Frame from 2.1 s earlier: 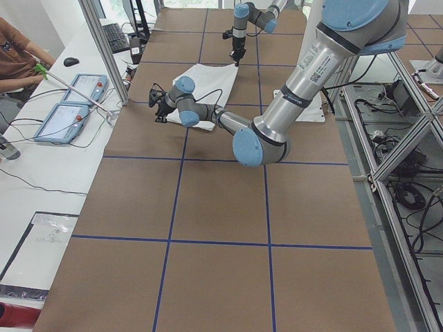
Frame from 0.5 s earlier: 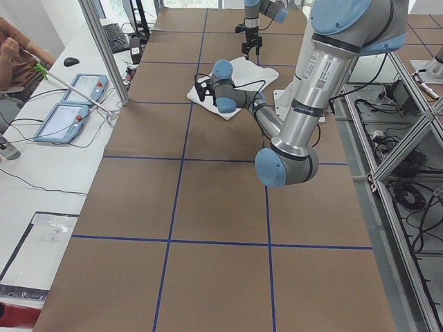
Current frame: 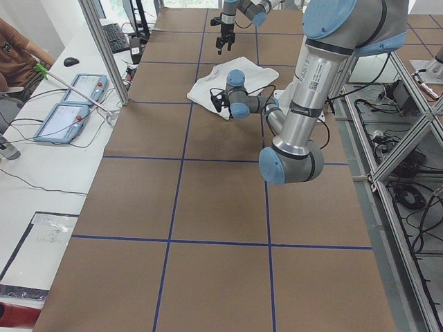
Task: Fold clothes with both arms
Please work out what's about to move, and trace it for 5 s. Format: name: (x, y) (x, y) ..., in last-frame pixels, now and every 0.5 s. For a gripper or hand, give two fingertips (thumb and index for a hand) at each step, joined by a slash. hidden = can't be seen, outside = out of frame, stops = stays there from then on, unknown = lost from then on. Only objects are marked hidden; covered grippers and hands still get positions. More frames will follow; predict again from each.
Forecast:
white shirt: (232, 86) (232, 86) (232, 86) (228, 89) (224, 92) (219, 95) (215, 98) stops
human hand on the left: outside outside outside outside (8, 41)/(13, 40) (21, 45)/(27, 46) (35, 49)/(41, 51) (43, 51)/(50, 55) outside outside outside
robot's left gripper: (230, 116)/(225, 107) (231, 120)/(227, 112) (230, 118)/(228, 114) (222, 117)/(222, 117) (193, 115)/(193, 115) (161, 111)/(161, 110) (157, 108)/(156, 101) (164, 105)/(164, 98) stops
robot's right gripper: (221, 56)/(229, 52) (219, 56)/(227, 52) (218, 57)/(227, 53) (218, 58)/(227, 54) (217, 59)/(226, 55) (216, 61)/(225, 57) (220, 67)/(228, 63) (228, 75)/(236, 71) (235, 80)/(244, 76) (240, 81)/(249, 76) (243, 83)/(251, 78)

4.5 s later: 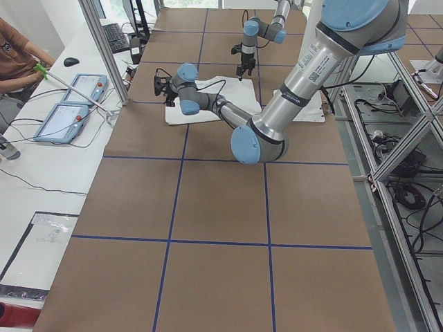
robot's left gripper: (166, 104)/(165, 96) (166, 105)/(165, 97) (166, 105)/(165, 97) (167, 104)/(166, 96) (194, 102)/(192, 94) (239, 111)/(235, 103) (261, 116)/(256, 109) (267, 119)/(263, 112) (266, 117)/(264, 113) (264, 108)/(264, 107) (260, 94)/(260, 94)
robot's right gripper: (240, 81)/(249, 76) (244, 83)/(251, 78) (246, 83)/(251, 80) (249, 81)/(249, 81) (250, 79)/(251, 78) (258, 79)/(258, 79) (261, 80)/(261, 80) (261, 80)/(262, 80) (261, 80)/(262, 79) (262, 79)/(262, 79) (254, 69)/(254, 69)

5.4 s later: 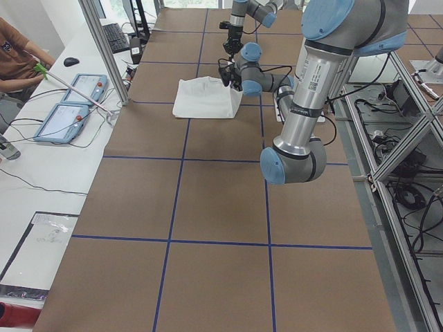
white shirt: (210, 96) (205, 96) (200, 96) stops
robot's left gripper: (238, 87)/(238, 87) (211, 90)/(211, 90) (196, 95)/(196, 95) (182, 102)/(182, 102) (173, 109)/(171, 102) (170, 114)/(170, 107) (165, 130)/(169, 124) (159, 157)/(167, 148) (162, 184)/(171, 170) (159, 206)/(173, 187) (158, 208)/(173, 190)
robot's right gripper: (236, 62)/(237, 62) (211, 64)/(211, 64) (196, 71)/(197, 71) (189, 73)/(190, 72) (177, 67)/(185, 63) (176, 46)/(183, 41) (188, 25)/(190, 19) (202, 18)/(203, 12) (212, 16)/(212, 11) (215, 14)/(215, 8) (214, 12)/(214, 6)

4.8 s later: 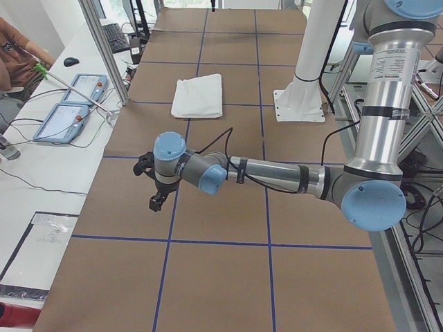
human hand on the left: outside outside outside outside outside outside outside outside (35, 45)/(43, 47) (42, 50)/(50, 53) (41, 50)/(49, 53)
robot's left gripper: (159, 208)/(173, 190) (159, 209)/(173, 190) (163, 214)/(175, 193) (169, 217)/(181, 195) (163, 219)/(175, 198) (170, 229)/(180, 207) (169, 227)/(179, 204) (170, 222)/(180, 199) (170, 217)/(180, 195) (170, 215)/(180, 193) (170, 223)/(180, 200)

